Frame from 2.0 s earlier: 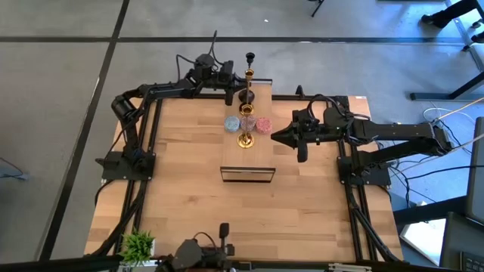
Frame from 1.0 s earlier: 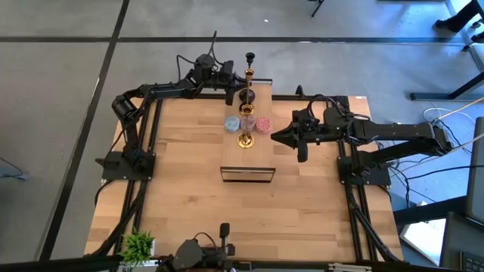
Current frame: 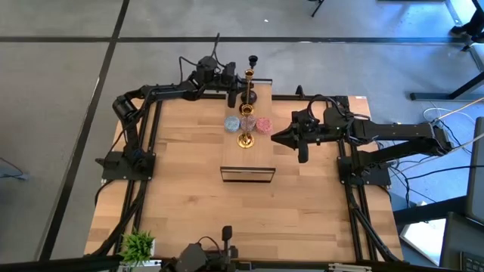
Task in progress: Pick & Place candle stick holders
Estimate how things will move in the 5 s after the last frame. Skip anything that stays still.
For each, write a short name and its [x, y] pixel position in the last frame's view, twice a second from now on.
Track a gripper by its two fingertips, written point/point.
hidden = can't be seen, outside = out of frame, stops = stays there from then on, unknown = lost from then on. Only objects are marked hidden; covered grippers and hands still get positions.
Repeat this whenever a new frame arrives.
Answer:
robot's left gripper: [254, 86]/[254, 86] [253, 83]/[253, 84] [253, 83]/[253, 84] [252, 84]/[253, 84] [252, 83]/[253, 86] [253, 84]/[254, 88] [251, 81]/[252, 86] [247, 88]/[248, 92] [240, 85]/[241, 90] [221, 79]/[222, 82] [212, 106]/[212, 106]
robot's right gripper: [271, 139]/[271, 137] [271, 139]/[271, 137] [271, 139]/[271, 137] [271, 139]/[271, 137] [271, 139]/[271, 137] [271, 139]/[271, 138] [271, 139]/[271, 138] [271, 139]/[271, 138] [271, 141]/[271, 139] [272, 149]/[272, 148] [275, 170]/[275, 170]

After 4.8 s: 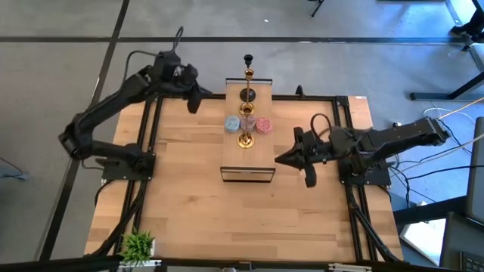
robot's left gripper: [213, 94]/[213, 94] [214, 127]/[214, 127] [222, 134]/[222, 134] [228, 114]/[228, 114] [236, 107]/[236, 107] [237, 106]/[237, 106] [239, 107]/[239, 107] [241, 106]/[241, 106] [244, 110]/[244, 110] stops
robot's right gripper: [275, 160]/[275, 160] [273, 179]/[273, 178] [255, 189]/[255, 189] [267, 173]/[267, 173] [271, 140]/[271, 140] [272, 115]/[272, 115] [269, 109]/[269, 109] [267, 108]/[267, 108] [267, 110]/[267, 110] stops

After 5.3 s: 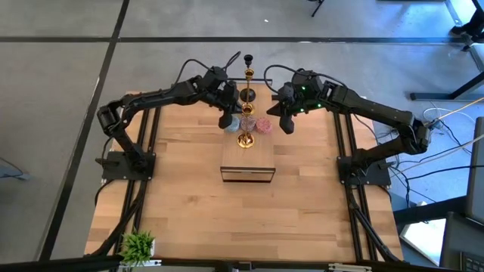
robot's left gripper: [246, 112]/[246, 113] [247, 115]/[247, 115] [247, 114]/[247, 114] [246, 113]/[246, 113] [246, 114]/[246, 114] [246, 114]/[246, 114] [246, 110]/[246, 110] [242, 106]/[242, 106] [244, 108]/[244, 108] [244, 107]/[244, 107] [233, 90]/[233, 90]

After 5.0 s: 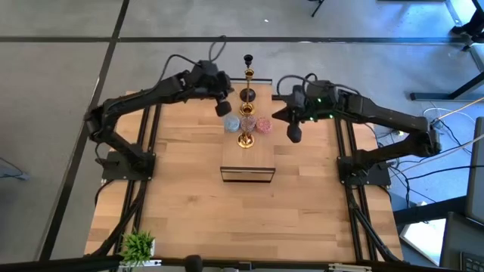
robot's left gripper: [235, 91]/[235, 91] [221, 99]/[221, 99] [221, 119]/[221, 119] [224, 128]/[224, 128] [218, 120]/[218, 120] [228, 150]/[228, 150] [220, 157]/[220, 157] [216, 154]/[216, 154] stops
robot's right gripper: [272, 116]/[272, 116] [277, 140]/[277, 140] [297, 139]/[297, 139] [304, 151]/[304, 151] [319, 149]/[319, 149] [317, 153]/[317, 153] [289, 182]/[289, 182] [280, 189]/[280, 189] [272, 188]/[272, 188] [272, 183]/[272, 183] [272, 178]/[272, 178]

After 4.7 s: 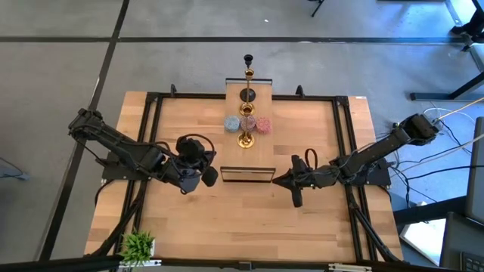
robot's left gripper: [216, 153]/[216, 153] [216, 152]/[216, 152] [216, 151]/[216, 151] [216, 151]/[216, 151] [216, 150]/[216, 150] [207, 155]/[207, 155] [214, 169]/[214, 169] [221, 170]/[221, 170] [223, 171]/[223, 171] [224, 171]/[224, 171] [227, 169]/[227, 169]
robot's right gripper: [272, 181]/[272, 181] [272, 177]/[272, 177] [273, 173]/[273, 173] [273, 172]/[273, 172] [274, 171]/[274, 171] [275, 174]/[275, 174] [277, 178]/[277, 178] stops

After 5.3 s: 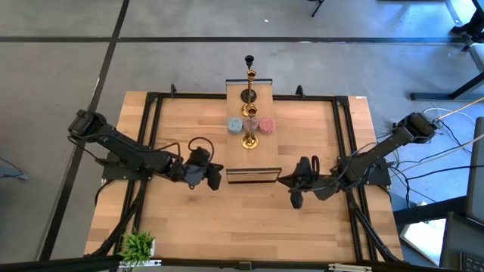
robot's left gripper: [224, 167]/[224, 167] [220, 185]/[220, 185] [216, 195]/[216, 195] [214, 198]/[214, 198] [212, 201]/[212, 201] [212, 201]/[212, 201] [212, 201]/[212, 201] [212, 203]/[212, 203] [220, 197]/[220, 197] [233, 169]/[233, 169] [232, 151]/[232, 151]
robot's right gripper: [278, 179]/[278, 179] [279, 172]/[279, 172] [300, 167]/[300, 167] [284, 174]/[284, 174] [280, 172]/[280, 172] [278, 173]/[278, 173] [276, 173]/[276, 173] [279, 171]/[279, 171] [279, 187]/[279, 187] [285, 190]/[285, 190] [296, 180]/[296, 180]

